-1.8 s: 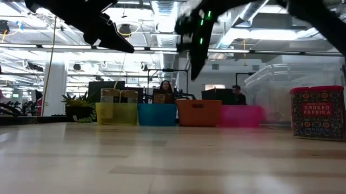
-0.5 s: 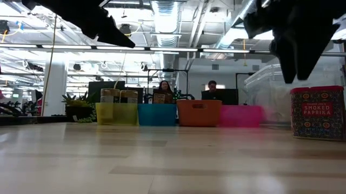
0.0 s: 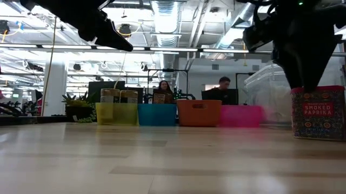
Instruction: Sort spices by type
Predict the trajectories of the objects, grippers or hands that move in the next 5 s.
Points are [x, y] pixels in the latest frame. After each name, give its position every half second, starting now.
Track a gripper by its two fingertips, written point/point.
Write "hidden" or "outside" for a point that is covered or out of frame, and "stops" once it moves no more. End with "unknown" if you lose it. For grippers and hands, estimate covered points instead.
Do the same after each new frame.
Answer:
red smoked paprika tin: [318, 113] [321, 113] [320, 113] [282, 101] [234, 85] [195, 72] hidden hidden hidden hidden hidden
robot's left gripper: [132, 47]/[132, 49] [132, 47]/[133, 49] [132, 47]/[133, 49] [132, 47]/[132, 49] [133, 45]/[134, 46] [136, 41]/[136, 41] [135, 41]/[136, 41] [133, 44]/[133, 44] [133, 45]/[133, 44] [133, 44]/[134, 42] [130, 50]/[130, 49]
robot's right gripper: [310, 91]/[296, 92] [304, 90]/[293, 93] [322, 81]/[295, 87] [327, 104]/[303, 104] [236, 70]/[229, 73] [193, 71]/[193, 69] [195, 99]/[195, 96] [193, 85]/[194, 83] [231, 39]/[224, 52] outside/[310, 52] outside

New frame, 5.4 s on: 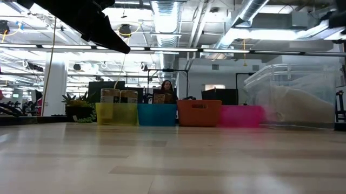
red smoked paprika tin: hidden [334, 112] [332, 112] [332, 112] [330, 112] [299, 106] [212, 82] [196, 84] [195, 94] [195, 97] hidden
robot's left gripper: [129, 50]/[130, 49] [130, 49]/[129, 47] [128, 51]/[128, 50] [126, 55]/[125, 53] [126, 54]/[126, 53] [124, 57]/[123, 56] stops
robot's right gripper: outside [326, 99]/[298, 91] [305, 69]/[270, 71] outside/[290, 67] outside/[286, 95] [321, 99]/[278, 97] [216, 78]/[200, 74] [197, 80]/[190, 76] [194, 92]/[190, 89] [194, 92]/[190, 89] [191, 77]/[187, 74]

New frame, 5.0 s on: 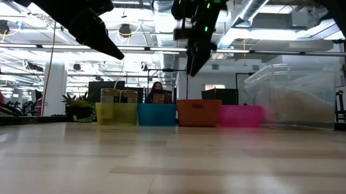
red smoked paprika tin: hidden hidden hidden hidden hidden hidden [240, 78] [215, 79] [211, 87] [221, 88] [218, 94]
robot's right gripper: [191, 77]/[187, 74] [268, 45]/[258, 53] outside outside outside outside [236, 70]/[244, 74] [208, 72]/[219, 75] [204, 82]/[216, 84] [216, 82]/[227, 81] [209, 93]/[220, 92]

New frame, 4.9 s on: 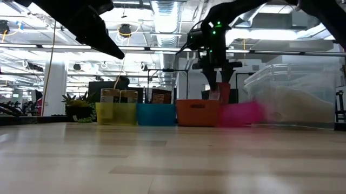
red smoked paprika tin: [219, 95] [213, 90] [213, 89] [209, 92] [205, 94] [204, 94] [201, 100] stops
orange plastic bin: [198, 113] [196, 113] [196, 113] [195, 113] [191, 113] stops
robot's left gripper: [124, 56]/[124, 56] [124, 57]/[124, 56] [124, 57]/[124, 56] [124, 56]/[124, 55] [123, 57]/[122, 57] [122, 58]/[121, 57] [121, 59]/[120, 59] [118, 62]/[118, 61] [116, 63]/[115, 63] [114, 64]/[113, 63] [113, 64]/[112, 63]
robot's right gripper: [211, 91]/[222, 90] [207, 86]/[218, 86] [208, 85]/[219, 85] [206, 88]/[218, 88] [199, 89]/[210, 91] [196, 89]/[208, 91] [191, 88]/[205, 91] [201, 81]/[213, 83] [211, 83]/[223, 82] [204, 100]/[216, 99] [212, 103]/[223, 101]

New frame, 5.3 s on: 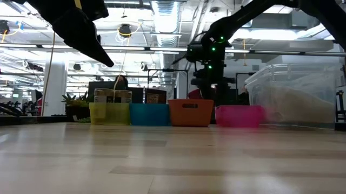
robot's left gripper: [114, 64]/[113, 63] [113, 64]/[112, 64] [114, 64]/[113, 63] [114, 40]/[112, 38] [101, 39]/[97, 35] [92, 50]/[87, 44] [85, 50]/[78, 43] [76, 41]/[63, 32] stops
robot's right gripper: [207, 106]/[218, 104] [213, 107]/[223, 105] [202, 95]/[212, 94] [199, 63]/[207, 64] [237, 30]/[238, 40] [267, 21]/[264, 34] [279, 26]/[274, 38] [285, 29]/[277, 44] [286, 25]/[277, 41] stops

